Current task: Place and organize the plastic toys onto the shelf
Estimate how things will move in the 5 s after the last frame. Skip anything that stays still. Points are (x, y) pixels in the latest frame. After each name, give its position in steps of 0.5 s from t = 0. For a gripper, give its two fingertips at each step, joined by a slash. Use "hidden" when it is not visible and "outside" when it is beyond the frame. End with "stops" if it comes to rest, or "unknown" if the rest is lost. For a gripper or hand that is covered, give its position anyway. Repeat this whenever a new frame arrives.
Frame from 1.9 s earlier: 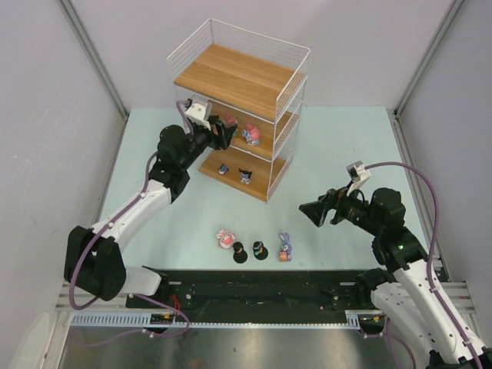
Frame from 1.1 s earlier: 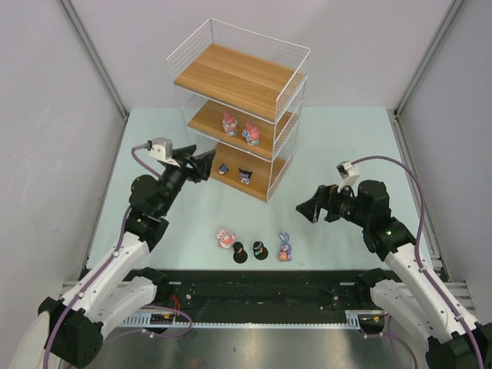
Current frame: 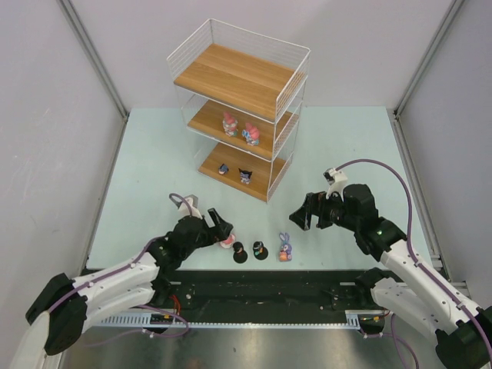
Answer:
robot's left gripper: (211, 231)/(231, 225) (216, 234)/(235, 230) (219, 234)/(232, 231) (224, 224)/(224, 224) (217, 227)/(234, 224) (222, 237)/(243, 239) (224, 237)/(243, 240) (223, 238)/(241, 241) (222, 244)/(238, 248) (224, 244)/(237, 248) (228, 246)/(236, 248)

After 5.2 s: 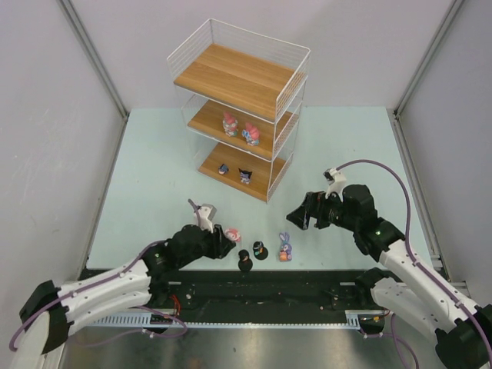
round pink and white figurine: (231, 235) (247, 219) (255, 203) (254, 191) (261, 194) (269, 198) (271, 199) (274, 199) (276, 201) (283, 201) (281, 213)
robot's left gripper: (226, 240)/(234, 242) (241, 218)/(248, 221) (251, 209)/(258, 212) (252, 199)/(257, 200) (261, 201)/(265, 201) (268, 206)/(271, 205) (270, 207)/(273, 206) (272, 209)/(273, 206) (271, 208)/(273, 205) (271, 217)/(272, 211) (258, 214)/(266, 208)
robot's right gripper: (287, 216)/(306, 212) (267, 220)/(281, 216) (265, 219)/(279, 216) (264, 228)/(275, 220) (262, 219)/(276, 209) (264, 213)/(276, 205) (265, 212)/(275, 205) (267, 211)/(272, 208) (271, 210)/(272, 210) (280, 208)/(281, 208) (277, 224)/(278, 224)

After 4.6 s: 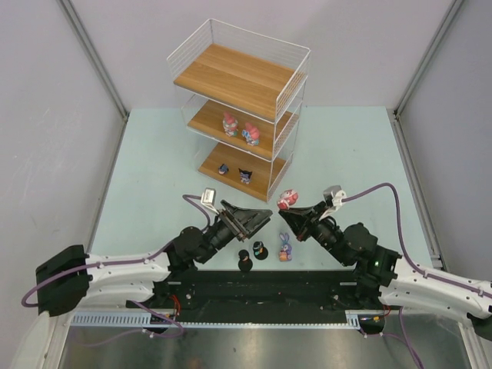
round pink and white figurine: (288, 200) (278, 218) (268, 232) (268, 233) (267, 236) (267, 240) (267, 241) (267, 241) (268, 241) (268, 241) (254, 227)
robot's left gripper: (269, 217)/(271, 211) (249, 208)/(258, 202) (261, 221)/(274, 217) (265, 221)/(275, 220) (269, 228)/(278, 228) (271, 232)/(279, 233) (271, 231)/(278, 232) (272, 232)/(278, 233) (273, 234)/(277, 234) (273, 234)/(276, 234) (256, 221)/(263, 222)
robot's right gripper: (282, 209)/(282, 209) (277, 230)/(277, 230) (269, 243)/(269, 243) (269, 243)/(270, 242) (268, 244)/(268, 243) (269, 248)/(269, 248) (270, 249)/(270, 248) (270, 248)/(270, 247) (270, 248)/(270, 247) (267, 255)/(273, 239) (270, 253)/(285, 224)

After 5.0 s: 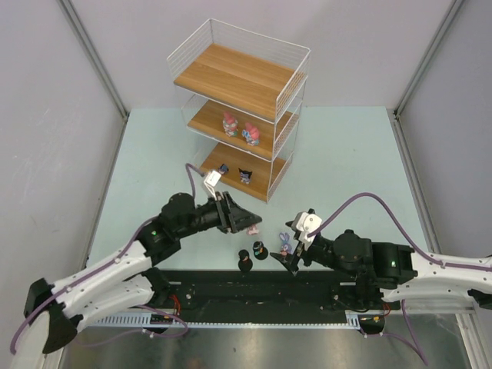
round pink and white figurine: (252, 226) (207, 180) (183, 141) (195, 129) (200, 120) (201, 112) (203, 112) (204, 112) (205, 113) stops
robot's left gripper: (252, 215)/(260, 217) (196, 173)/(214, 174) (178, 135)/(197, 139) (194, 121)/(210, 129) (196, 111)/(211, 118) (199, 104)/(214, 111) (200, 106)/(215, 113) (201, 105)/(216, 112) (203, 106)/(217, 113) stops

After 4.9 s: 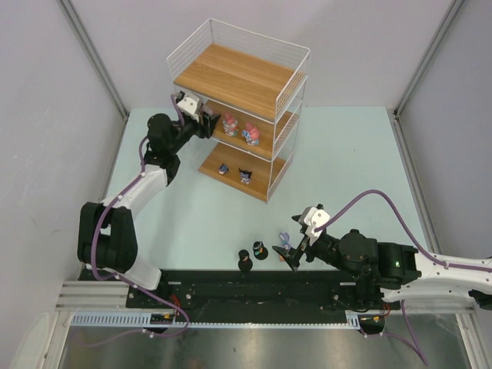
robot's left gripper: (204, 106)/(219, 114) (205, 108)/(224, 120) (205, 108)/(225, 120) (200, 104)/(221, 116) (190, 99)/(214, 110) (187, 111)/(211, 121) (177, 132)/(201, 139) (199, 181)/(222, 183) (214, 218)/(235, 223) stops
robot's right gripper: (274, 245)/(292, 217) (274, 245)/(292, 217) (273, 245)/(292, 217) (273, 245)/(292, 217) (273, 244)/(292, 217) (274, 244)/(293, 216) (277, 235)/(300, 212) (274, 227)/(297, 214) (276, 230)/(298, 219) (284, 244)/(305, 240) (284, 256)/(302, 255)

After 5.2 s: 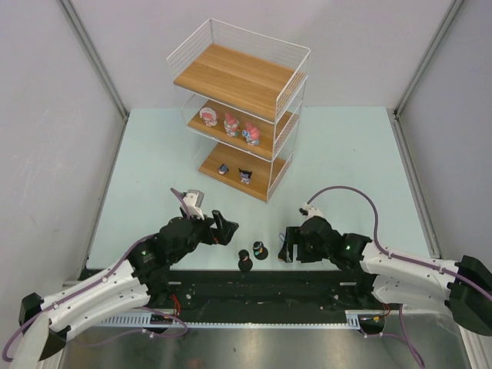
purple bunny figurine: (285, 248) (285, 248) (285, 247) (286, 246) (282, 244) (271, 240) (271, 231) stops
robot's left gripper: (215, 220)/(237, 224) (215, 219)/(236, 223) (215, 219)/(236, 223) (215, 218)/(236, 222) (220, 209)/(241, 213) (238, 211)/(259, 218) (246, 219)/(267, 228) (254, 221)/(275, 228) (259, 219)/(281, 225) (262, 220)/(278, 225) (264, 221)/(278, 225)
robot's right gripper: (279, 255)/(298, 254) (280, 253)/(294, 252) (278, 256)/(293, 255) (278, 256)/(287, 255) (279, 251)/(287, 247) (269, 253)/(276, 244) (267, 243)/(275, 233) stops

